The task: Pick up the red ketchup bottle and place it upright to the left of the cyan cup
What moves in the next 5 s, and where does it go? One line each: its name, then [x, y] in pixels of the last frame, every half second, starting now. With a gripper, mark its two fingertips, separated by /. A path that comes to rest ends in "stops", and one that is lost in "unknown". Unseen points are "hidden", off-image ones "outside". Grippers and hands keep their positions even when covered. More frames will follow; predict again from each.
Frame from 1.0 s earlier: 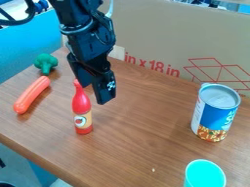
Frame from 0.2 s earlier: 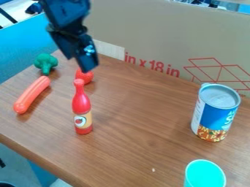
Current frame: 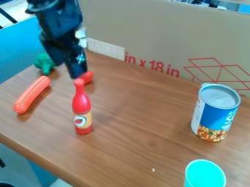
red ketchup bottle: [82, 109] [82, 109] [82, 109] [81, 108] [86, 103] [106, 95] [139, 104] [147, 122] [156, 139] [160, 146] [160, 146]
black robot gripper: [60, 64]/[79, 75] [65, 72]/[82, 84] [68, 80]/[84, 91] [70, 87]/[81, 95] [78, 86]/[84, 90] [96, 79]/[103, 82] [130, 88]/[136, 92] [143, 109]/[146, 114] [155, 129]/[157, 135] [145, 105]/[155, 119] [102, 62]/[120, 73]

